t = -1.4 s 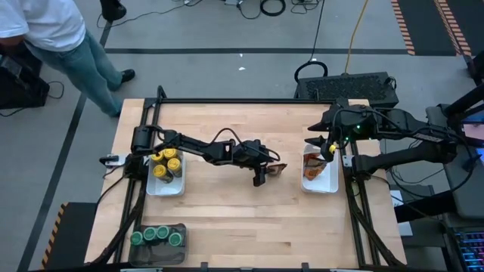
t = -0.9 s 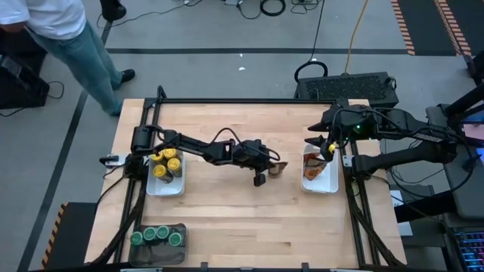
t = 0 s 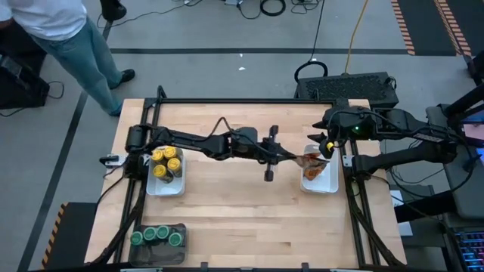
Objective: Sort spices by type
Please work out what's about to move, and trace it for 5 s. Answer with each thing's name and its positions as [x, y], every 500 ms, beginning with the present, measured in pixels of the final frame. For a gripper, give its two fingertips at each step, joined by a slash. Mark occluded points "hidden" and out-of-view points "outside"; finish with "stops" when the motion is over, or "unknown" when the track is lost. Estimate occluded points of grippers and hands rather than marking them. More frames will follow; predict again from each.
brown spice packet: [306, 160] [315, 174] [315, 180] stops
robot's left gripper: [296, 156]/[296, 156] [313, 172]/[313, 172] [314, 176]/[314, 176] [309, 178]/[309, 178] [310, 176]/[309, 181] [313, 170]/[312, 177] [304, 146]/[304, 153] [275, 129]/[275, 136] [232, 133]/[232, 135] [200, 137]/[200, 137] [187, 140]/[187, 140]
robot's right gripper: [308, 137]/[312, 128] [308, 133]/[313, 126] [311, 132]/[317, 125] [311, 132]/[317, 125] [311, 132]/[317, 125] [311, 132]/[317, 125] [316, 130]/[321, 122] [296, 126]/[299, 117] [259, 142]/[260, 133] [255, 145]/[255, 145] [272, 142]/[272, 142]

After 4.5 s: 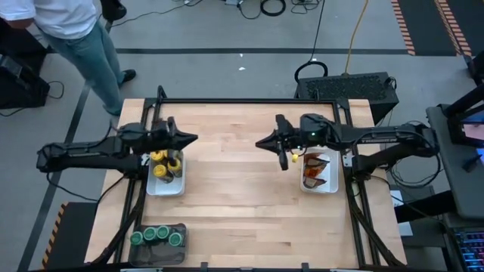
robot's left gripper: [200, 137]/[200, 137] [187, 140]/[187, 140] [187, 144]/[187, 145] stops
robot's right gripper: [255, 145]/[255, 145] [272, 142]/[272, 142] [284, 140]/[284, 140] [290, 150]/[290, 150] [296, 155]/[296, 155] stops

